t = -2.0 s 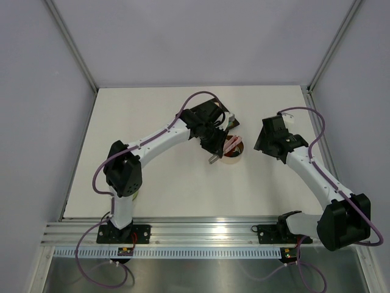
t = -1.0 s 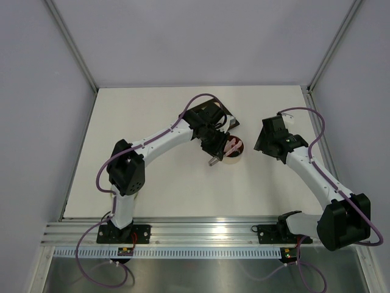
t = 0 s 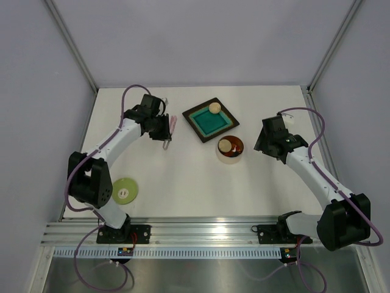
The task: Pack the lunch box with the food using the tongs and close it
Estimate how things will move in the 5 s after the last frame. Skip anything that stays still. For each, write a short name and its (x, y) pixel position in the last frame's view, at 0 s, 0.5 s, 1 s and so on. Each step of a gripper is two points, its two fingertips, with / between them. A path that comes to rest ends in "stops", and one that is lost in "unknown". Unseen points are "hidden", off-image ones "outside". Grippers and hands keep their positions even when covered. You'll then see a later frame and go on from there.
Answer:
pink-tipped tongs: (170, 132) (166, 139) stops
round green lid: (124, 190) (124, 190) (124, 191) (124, 191) (124, 191) (125, 190) (142, 177) (180, 175) (193, 179) stops
robot's left gripper: (168, 139)/(171, 139) (157, 144)/(171, 142) (139, 156)/(153, 152) (131, 185)/(139, 180) (133, 186)/(140, 182) (134, 181)/(134, 181) (151, 169)/(151, 169) (195, 173)/(195, 173) (202, 176)/(214, 179) (164, 151)/(176, 150) (145, 153)/(158, 149)
robot's right gripper: (260, 147)/(274, 152) (260, 147)/(274, 152) (260, 149)/(274, 154) (258, 147)/(271, 153) (258, 147)/(272, 153) (258, 147)/(272, 152) (258, 147)/(272, 152) (260, 148)/(274, 153) (262, 156)/(276, 161) (229, 168)/(242, 171) (200, 179)/(212, 178)

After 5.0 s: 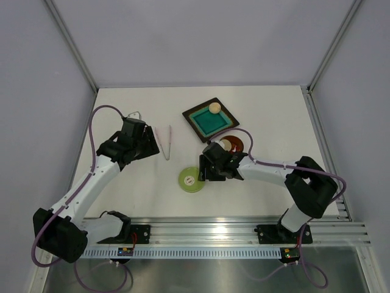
round green lid: (192, 179) (191, 179) (202, 168) (228, 142) (231, 142) (230, 144) stops
robot's right gripper: (199, 179)/(211, 179) (200, 177)/(200, 177) (208, 166)/(208, 166) (246, 136)/(246, 136) (244, 144)/(244, 144) (243, 145)/(243, 145) (245, 147)/(245, 147) (242, 146)/(250, 149) (236, 128)/(236, 128) (229, 140)/(229, 140) (231, 139)/(231, 139)

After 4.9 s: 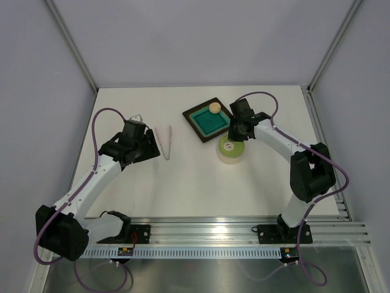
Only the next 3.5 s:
robot's right gripper: (231, 140)/(231, 140) (234, 147)/(234, 147) (234, 141)/(234, 141) (234, 145)/(234, 145) (239, 134)/(239, 134) (239, 147)/(239, 147) (247, 121)/(264, 125) (276, 127)/(296, 138)

